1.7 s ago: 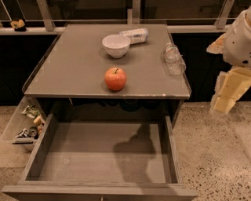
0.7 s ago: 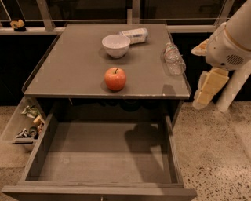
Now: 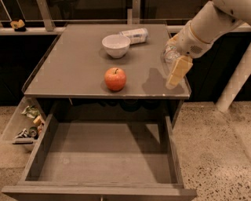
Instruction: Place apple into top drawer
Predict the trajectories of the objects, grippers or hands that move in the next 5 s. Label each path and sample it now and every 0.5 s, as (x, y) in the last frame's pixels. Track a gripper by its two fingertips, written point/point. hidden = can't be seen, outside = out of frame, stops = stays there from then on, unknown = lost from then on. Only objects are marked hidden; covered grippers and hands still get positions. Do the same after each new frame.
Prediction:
robot gripper with yellow fingers: (167, 42)/(169, 87) (159, 38)/(163, 83) (151, 43)/(155, 85) (142, 47)/(145, 87) (130, 41)/(134, 80) (128, 38)/(132, 79) (120, 31)/(125, 73) (113, 28)/(120, 71) (105, 37)/(116, 84) (102, 39)/(114, 85) (95, 47)/(109, 91)

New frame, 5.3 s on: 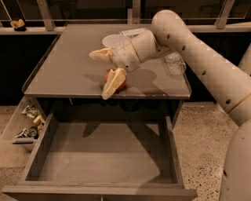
red apple: (115, 79) (114, 79) (114, 80) (113, 81) (112, 82) (112, 82) (111, 84) (115, 94) (121, 105) (128, 116) (139, 141)
robot gripper with yellow fingers: (90, 55)/(105, 97) (101, 61)/(114, 101) (105, 66)/(116, 101) (104, 69)/(113, 99) (103, 74)/(109, 95) (103, 75)/(109, 94) (102, 76)/(109, 96) (106, 86)/(113, 108) (112, 96)/(119, 120) (118, 106)/(125, 133) (129, 130)/(136, 159)

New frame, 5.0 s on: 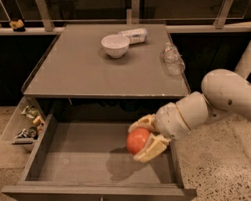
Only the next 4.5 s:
red apple: (139, 141) (140, 148) (141, 155) (146, 174) (145, 168) (143, 159) (142, 152) stops
robot gripper with yellow fingers: (129, 130)/(136, 159) (131, 137)/(137, 165) (131, 144)/(137, 172) (137, 163)/(142, 190) (137, 159)/(141, 184) (136, 151)/(139, 173) (135, 144)/(138, 165) (135, 144)/(138, 165) stops

